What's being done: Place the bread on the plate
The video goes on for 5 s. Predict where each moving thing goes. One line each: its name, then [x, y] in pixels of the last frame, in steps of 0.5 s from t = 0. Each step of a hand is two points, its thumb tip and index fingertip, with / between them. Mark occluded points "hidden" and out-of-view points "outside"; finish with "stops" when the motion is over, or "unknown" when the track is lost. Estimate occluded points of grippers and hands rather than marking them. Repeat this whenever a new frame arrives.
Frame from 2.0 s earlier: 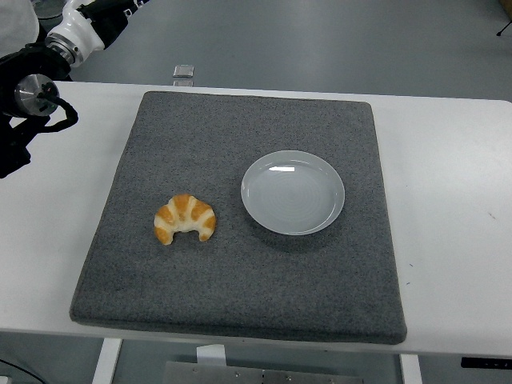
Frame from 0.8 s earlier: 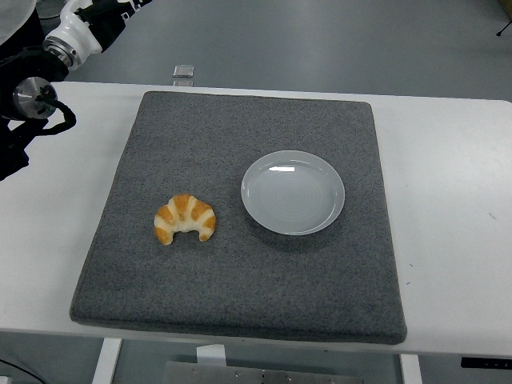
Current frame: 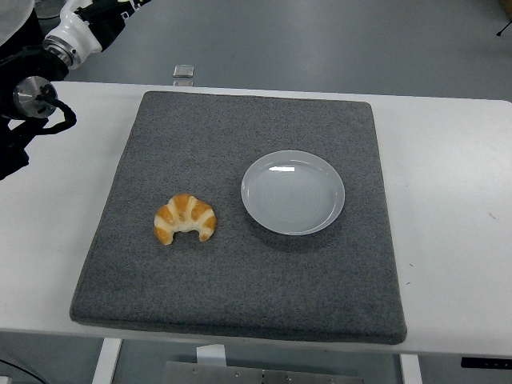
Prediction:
croissant: [185, 218] [185, 218] [185, 218] [185, 218] [185, 218] [185, 218] [185, 218] [185, 218] [184, 214] [183, 196] [167, 148]
white and black robot hand: outside outside outside [223, 86]/[229, 3] [198, 187]/[234, 117] [176, 226]/[220, 169] [182, 236]/[222, 184] [192, 236]/[226, 189] [193, 231]/[219, 198] [196, 210]/[215, 193] [181, 162]/[200, 143]

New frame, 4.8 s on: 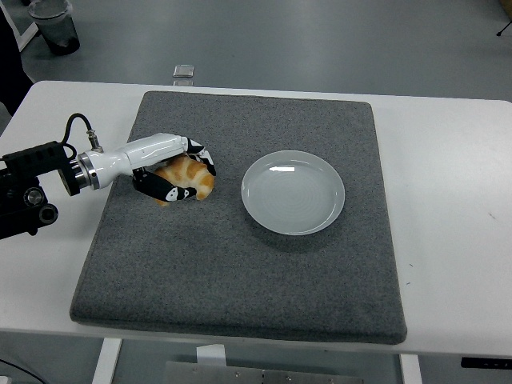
croissant: [182, 178] [147, 107] [159, 72] [193, 50] [288, 76] [326, 128] [315, 171] [301, 188] [295, 188] [290, 185] [289, 182]
white and black robot hand: [195, 192]/[214, 174] [161, 122]/[180, 102] [174, 89]/[195, 68] [208, 68]/[232, 47] [301, 93]/[325, 76] [336, 143]/[360, 131] [323, 184]/[345, 173] [310, 200]/[330, 189] [303, 201]/[324, 189] [296, 200]/[326, 176] [297, 185]/[333, 138]

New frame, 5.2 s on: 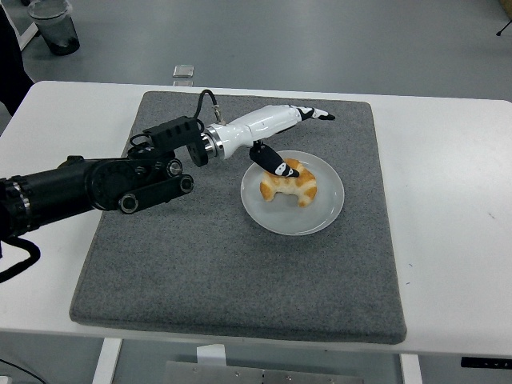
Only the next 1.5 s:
white and black robot hand: [298, 174]/[334, 118] [291, 100]/[307, 29] [228, 13]/[213, 0] [188, 1]/[164, 0]

